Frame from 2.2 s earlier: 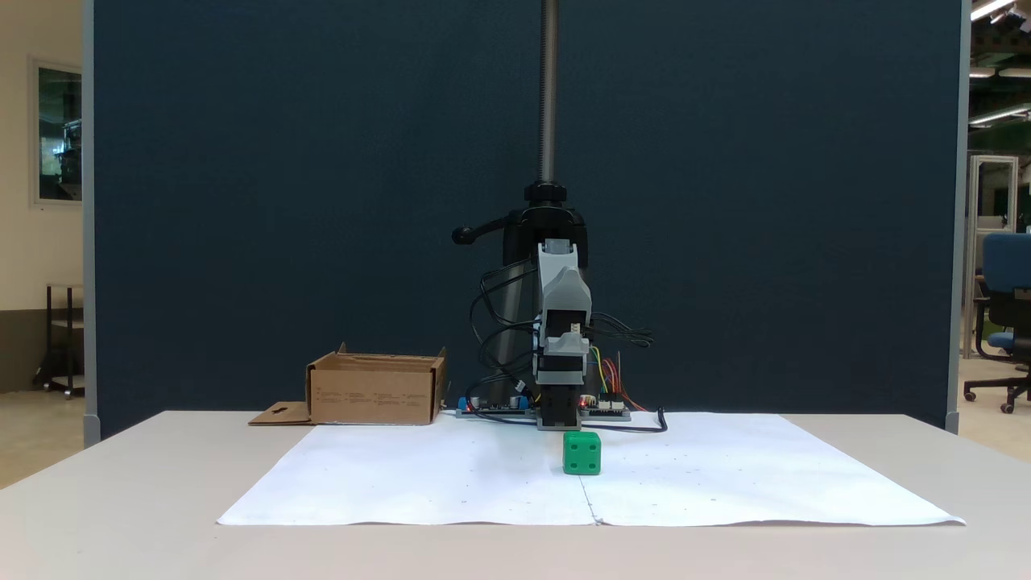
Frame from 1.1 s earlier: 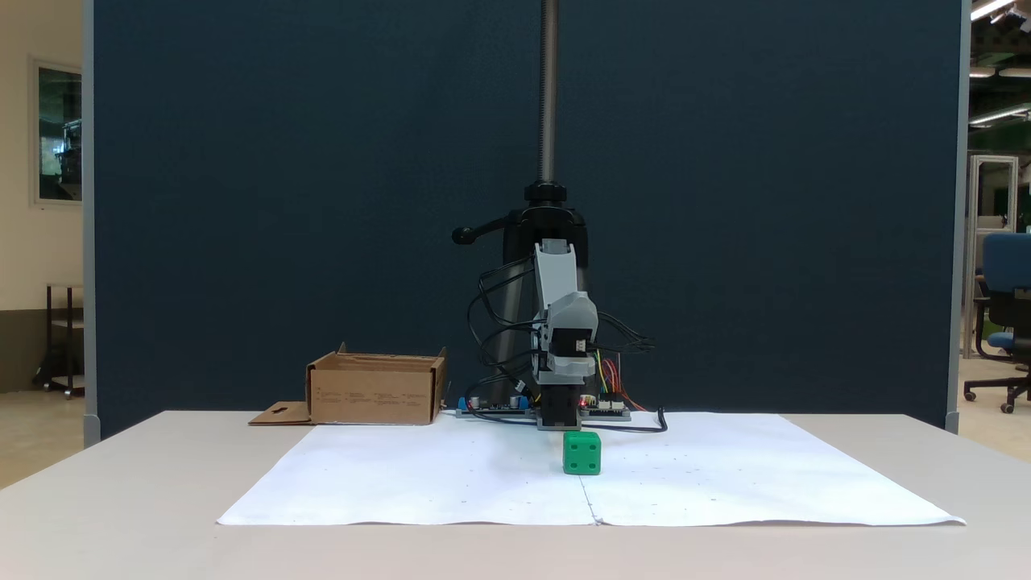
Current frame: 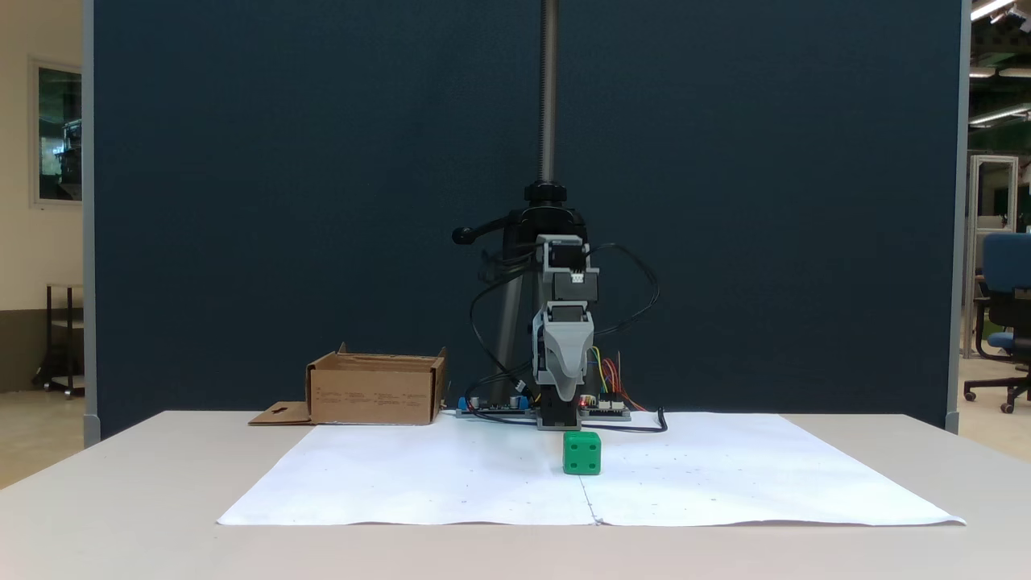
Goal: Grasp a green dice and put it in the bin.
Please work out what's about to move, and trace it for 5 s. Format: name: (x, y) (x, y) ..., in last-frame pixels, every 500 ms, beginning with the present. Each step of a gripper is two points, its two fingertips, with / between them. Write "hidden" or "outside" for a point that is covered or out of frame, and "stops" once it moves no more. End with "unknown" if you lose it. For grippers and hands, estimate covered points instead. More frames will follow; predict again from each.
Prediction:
green dice: (582, 453) (582, 453) (582, 453) (582, 453) (582, 453) (582, 453) (582, 453) (582, 453) (581, 451) (580, 450) (548, 426)
gripper: (580, 367)/(576, 389) (580, 402)/(581, 407) (593, 429)/(592, 426) (595, 450)/(595, 442) (590, 465)/(592, 454) (585, 476)/(588, 463) (587, 486)/(590, 470) (592, 489)/(593, 472) (588, 489)/(591, 473) (589, 486)/(591, 476) (567, 471)/(573, 466)

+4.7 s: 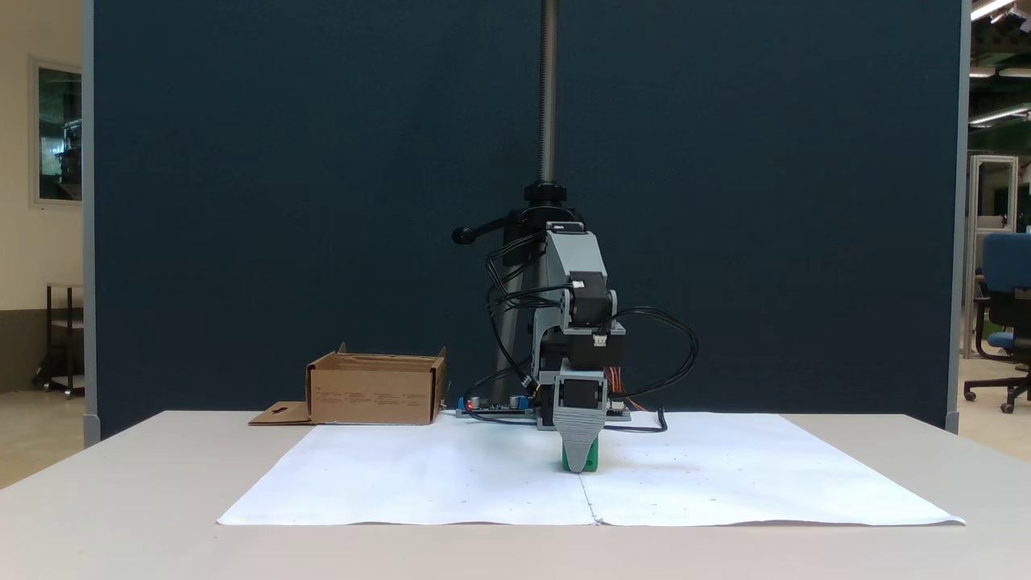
green dice: (580, 449) (527, 411) (372, 321) (348, 311) (362, 337) (369, 367) hidden hidden hidden hidden hidden
gripper: (588, 485)/(589, 476) (509, 429)/(522, 433) (327, 309)/(349, 326) (305, 295)/(324, 311) (328, 326)/(346, 337) (322, 342)/(357, 356) (290, 305)/(326, 329) (307, 187)/(325, 239) (418, 195)/(432, 254) (518, 277)/(523, 332) (549, 338)/(550, 388)

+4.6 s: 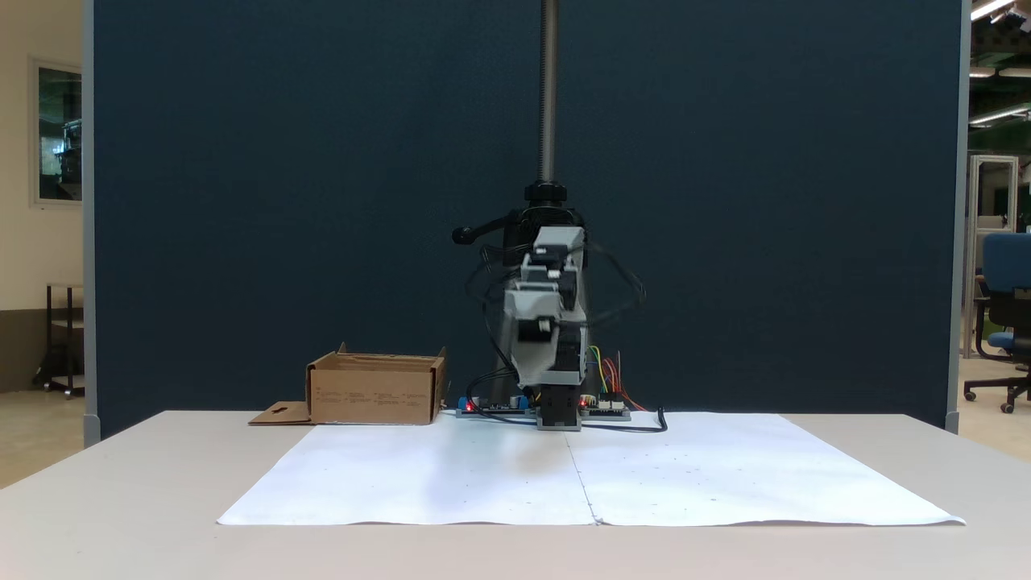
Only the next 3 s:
gripper: (524, 294)/(528, 347) (552, 330)/(552, 382) (574, 301)/(573, 355) (579, 251)/(581, 300) stops

